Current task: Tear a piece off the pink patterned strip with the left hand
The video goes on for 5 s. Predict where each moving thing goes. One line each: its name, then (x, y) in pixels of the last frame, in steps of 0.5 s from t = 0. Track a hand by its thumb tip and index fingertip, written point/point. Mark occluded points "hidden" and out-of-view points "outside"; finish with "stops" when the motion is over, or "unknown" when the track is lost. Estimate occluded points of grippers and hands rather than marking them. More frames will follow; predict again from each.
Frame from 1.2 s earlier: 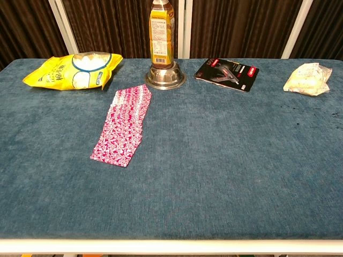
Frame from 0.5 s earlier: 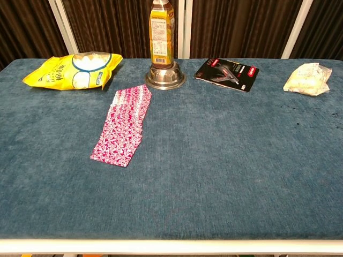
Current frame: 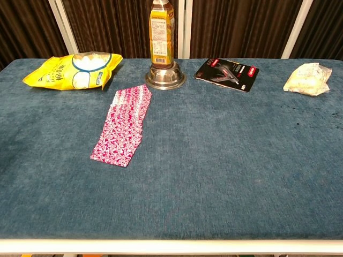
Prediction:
pink patterned playing card: (113, 153) (113, 153) (113, 153) (112, 152) (100, 148) (75, 143) (59, 138) (58, 138) hidden (58, 138) (58, 138)
pink patterned playing card: (114, 147) (114, 147) (114, 147) (114, 147) (114, 147) (114, 147) (114, 147) (114, 147) (114, 147) (109, 151) (105, 153)
silver and black robot hand: outside (31, 153)/(66, 131) (76, 164)/(106, 149) (83, 165)/(111, 151) (72, 164)/(99, 149) (47, 158)/(74, 143) (23, 142)/(49, 127) (50, 146)/(78, 131) (78, 154)/(104, 141) (81, 163)/(108, 149) (63, 170)/(92, 155)

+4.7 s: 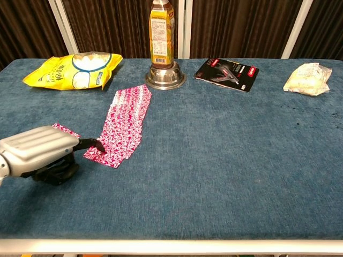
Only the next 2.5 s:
pink patterned playing card: (106, 153) (105, 154) (105, 154) (99, 157) (89, 164) (84, 168)
silver and black robot hand: (77, 166)/(104, 152) (55, 173)/(84, 157) (74, 163)/(101, 148) (69, 169)/(96, 154) (53, 166)/(82, 148) (43, 164)/(74, 144)

